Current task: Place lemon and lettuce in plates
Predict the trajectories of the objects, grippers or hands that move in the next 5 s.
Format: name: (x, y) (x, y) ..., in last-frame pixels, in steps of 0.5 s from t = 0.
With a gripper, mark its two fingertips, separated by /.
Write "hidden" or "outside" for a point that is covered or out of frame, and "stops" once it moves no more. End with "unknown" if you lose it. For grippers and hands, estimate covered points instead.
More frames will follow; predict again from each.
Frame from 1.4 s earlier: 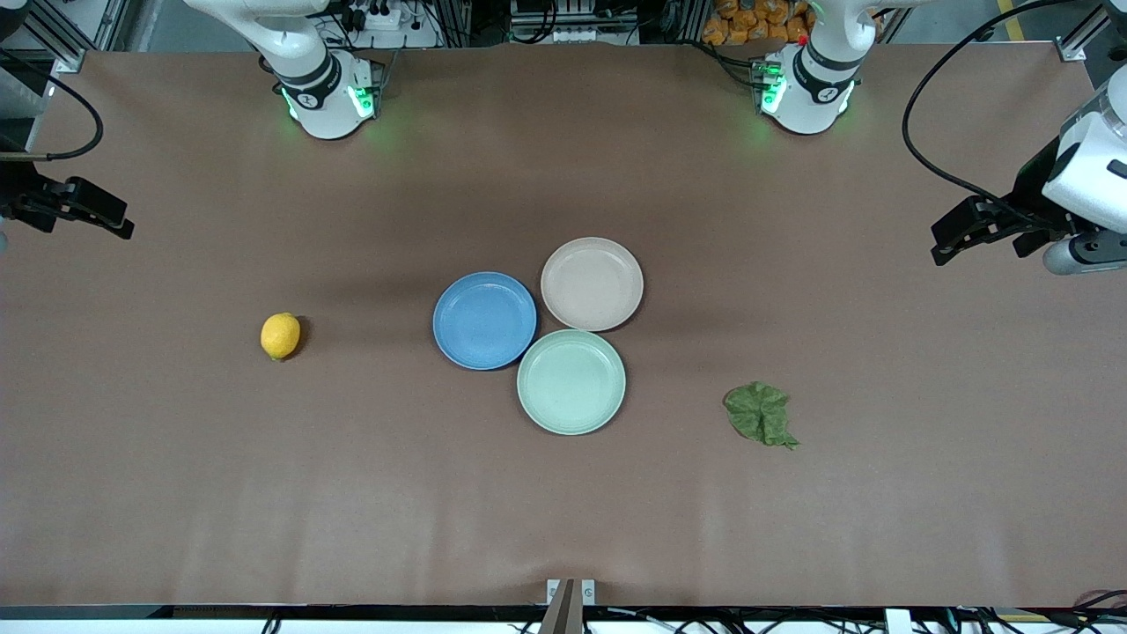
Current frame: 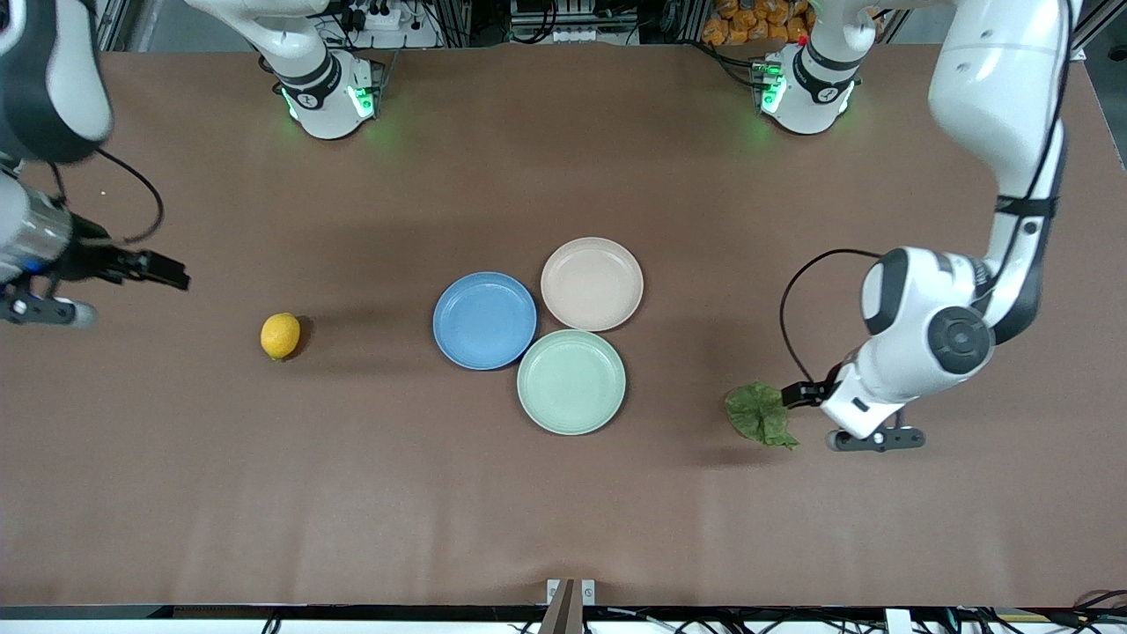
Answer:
yellow lemon: (280, 335) (280, 335) (280, 335) (295, 333) (312, 331) (360, 326) (418, 320) (475, 314) stops
green lettuce leaf: (761, 414) (761, 414) (756, 412) (758, 401) (762, 388) hidden hidden hidden (604, 285) stops
robot's left gripper: (790, 405)/(840, 402) (762, 418)/(809, 417) (755, 414)/(795, 413) (761, 415)/(766, 414) (760, 393)/(762, 393) (668, 310)/(669, 310) (610, 282)/(612, 282) (569, 283)/(593, 270) (602, 340)/(656, 323) (729, 347)/(793, 333) (869, 311)/(942, 302)
robot's right gripper: (125, 279)/(184, 284) (217, 315)/(260, 324) (253, 323)/(291, 333) (267, 326)/(293, 332) (282, 322)/(310, 327) (415, 305)/(444, 313) (454, 311)/(481, 320) (455, 309)/(495, 324) (346, 336)/(397, 346) (173, 303)/(233, 308) (105, 241)/(170, 248)

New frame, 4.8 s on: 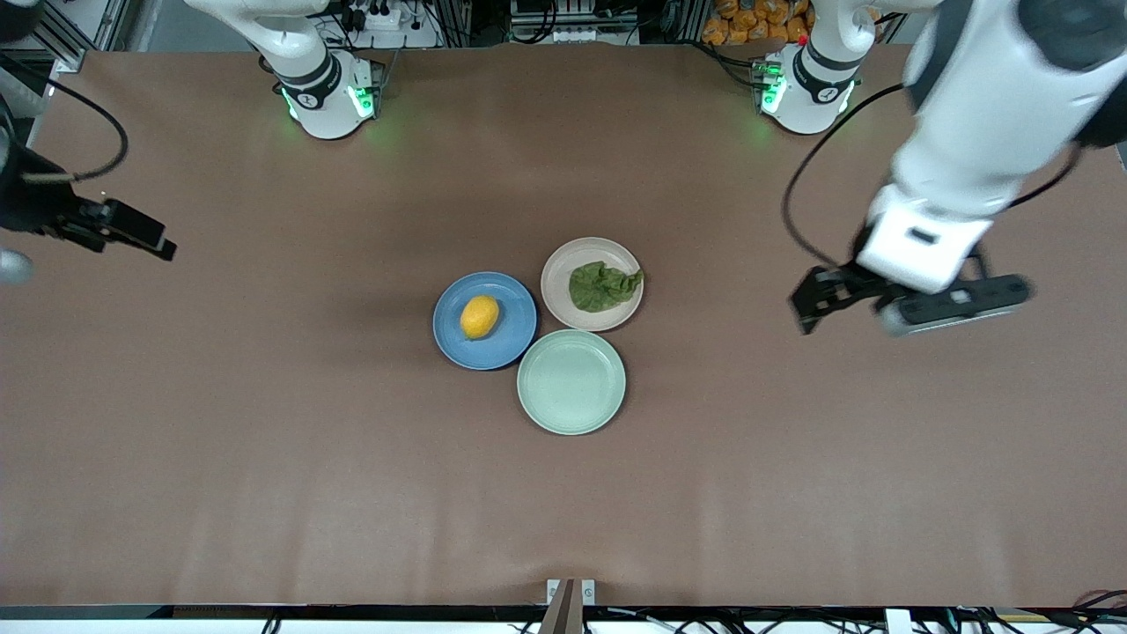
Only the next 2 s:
robot's left gripper: (811, 327)/(879, 314) (908, 282)/(984, 277) (915, 265)/(991, 260) (916, 257)/(993, 254) (946, 255)/(1025, 255)

